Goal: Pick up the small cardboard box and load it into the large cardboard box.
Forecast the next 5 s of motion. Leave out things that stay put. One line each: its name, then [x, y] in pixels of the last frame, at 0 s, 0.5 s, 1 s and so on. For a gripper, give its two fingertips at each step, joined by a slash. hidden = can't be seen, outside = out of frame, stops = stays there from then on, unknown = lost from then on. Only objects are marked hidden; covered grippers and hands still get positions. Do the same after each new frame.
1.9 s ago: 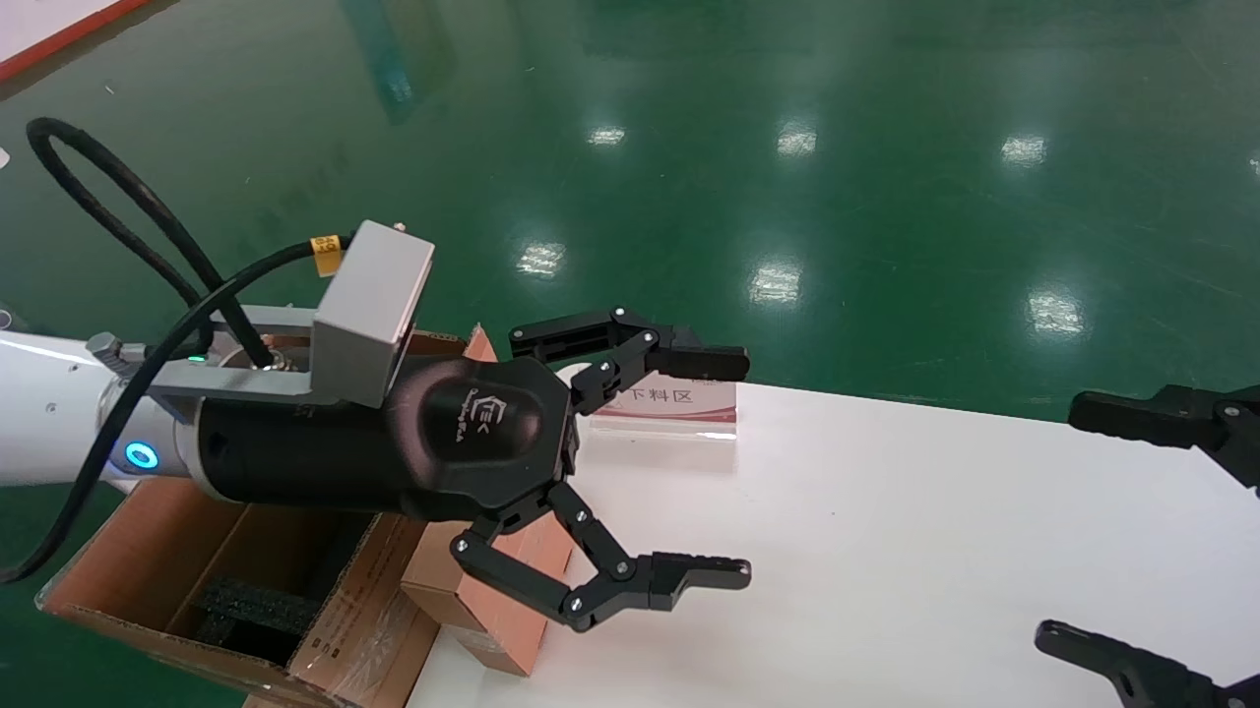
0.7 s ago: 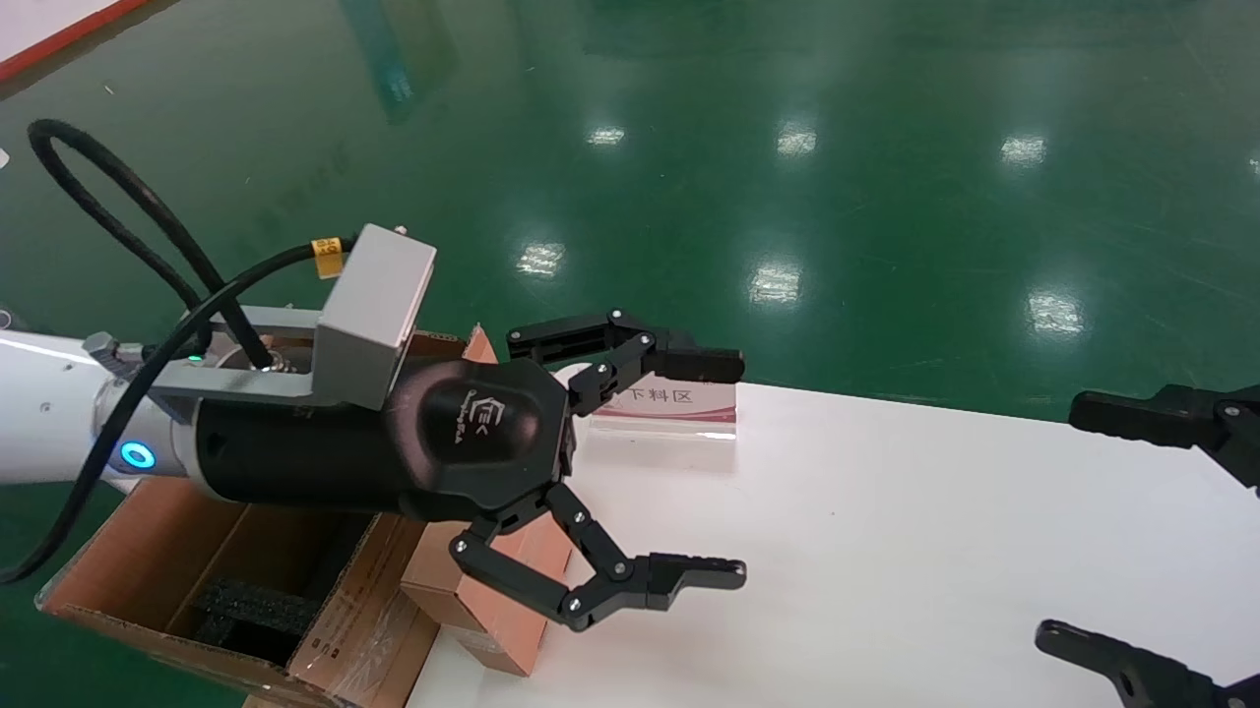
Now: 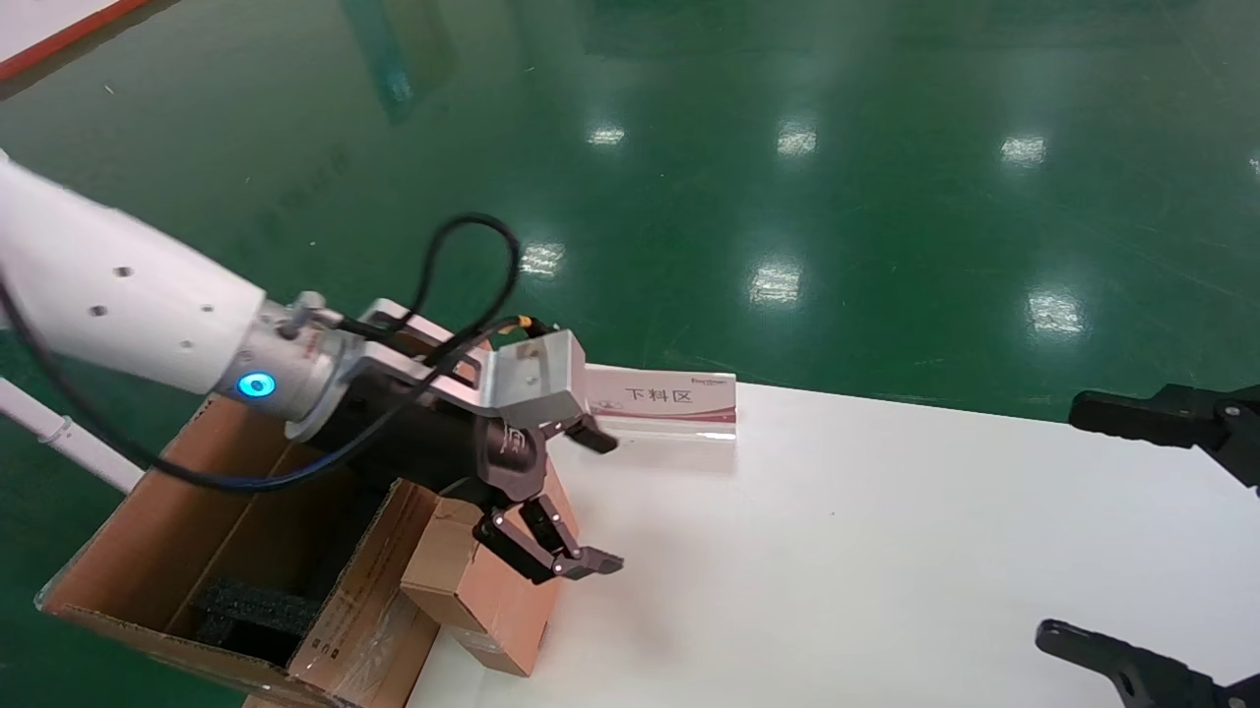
robot's left gripper: [625, 569]/[631, 468] [567, 530]/[560, 442] [512, 510]/[498, 428] [488, 536]/[472, 456] [486, 556]/[468, 476] [486, 552]/[467, 474] [492, 556]/[472, 479] [496, 556]/[476, 481] [497, 555]/[477, 481] [497, 551]/[479, 486] [496, 539]/[486, 501]
robot's right gripper: [1051, 645]/[1073, 407] [1051, 645]/[1073, 407] [1051, 645]/[1073, 407] [1051, 645]/[1073, 407] [1051, 645]/[1073, 407] [1051, 645]/[1073, 407] [1051, 645]/[1073, 407] [1051, 645]/[1073, 407] [1051, 645]/[1073, 407] [1048, 640]/[1071, 409] [1029, 608]/[1050, 424]

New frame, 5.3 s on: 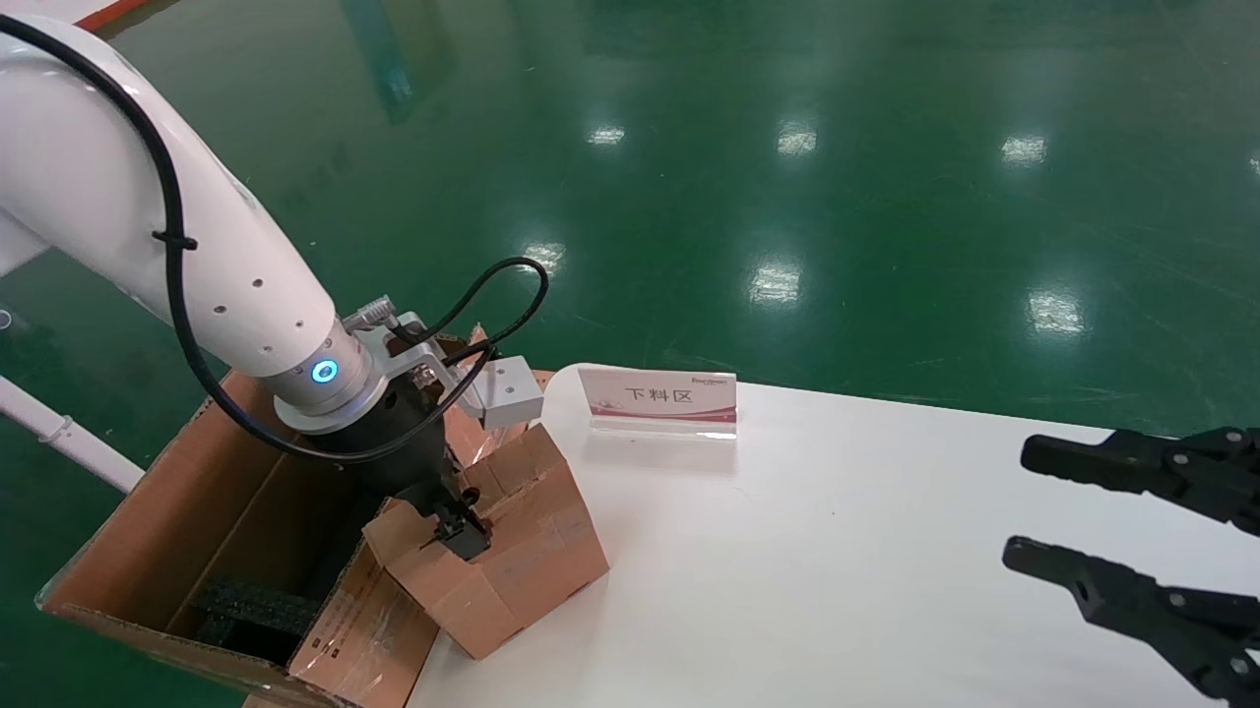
small cardboard box: [490, 539] [488, 360] [435, 185] [236, 248] [191, 364] [202, 415] [217, 449] [213, 464] stops
robot's left gripper: [495, 530]/[489, 510] [517, 422]/[513, 414] [417, 194]/[413, 190] [246, 237]/[243, 234] [207, 349]/[204, 346] [233, 409]/[231, 406] [234, 427]/[231, 425] [220, 437]/[217, 435] [211, 432]/[208, 430] stops
robot's right gripper: [1015, 572]/[1030, 445] [1006, 522]/[1011, 483] [1006, 514]/[1009, 490] [1009, 547]/[1020, 462] [1030, 610]/[1051, 423] [1048, 640]/[1070, 409] stops

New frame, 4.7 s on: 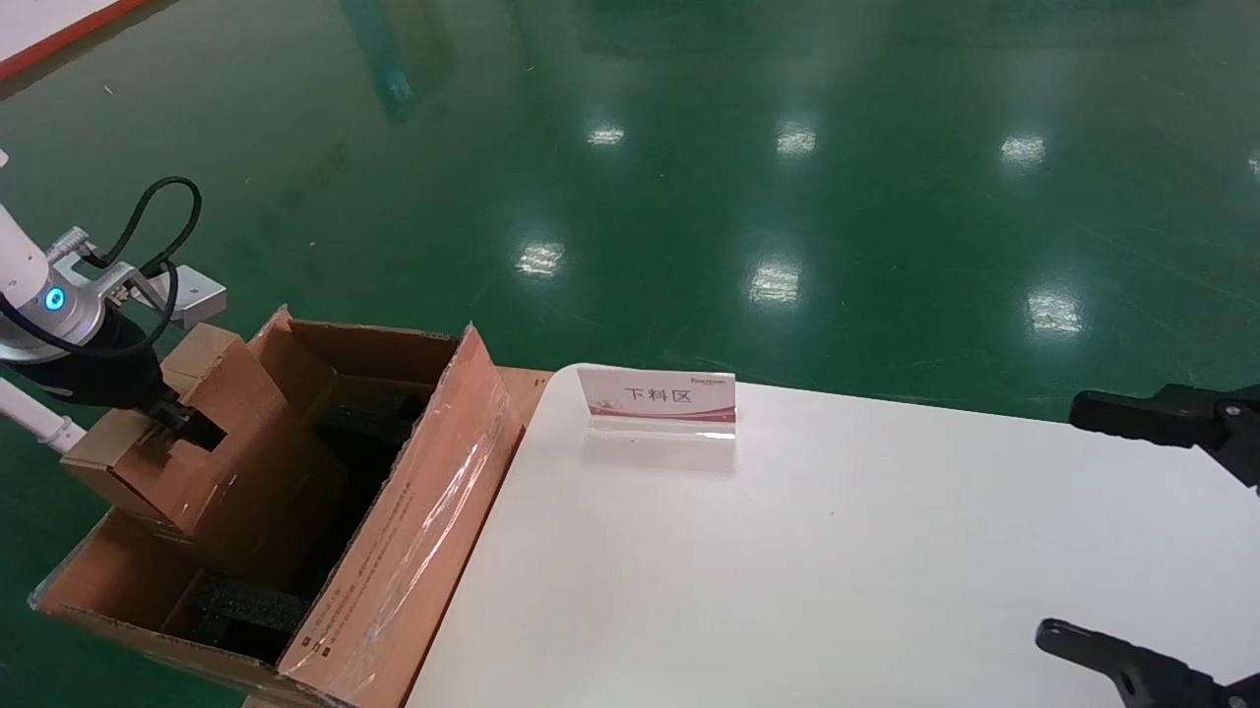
small cardboard box: [207, 462] [215, 472] [217, 486] [222, 492] [226, 494] [269, 500] [311, 539] [319, 549] stops
robot's left gripper: [202, 428]/[199, 426] [206, 445]/[203, 443] [214, 460]/[211, 458] [220, 468]/[217, 466] [222, 470]/[213, 464] [230, 476]/[201, 456] [275, 454]/[229, 416] [371, 400]/[326, 351] [426, 396]/[387, 340] [525, 427]/[497, 360] [636, 480]/[620, 394]

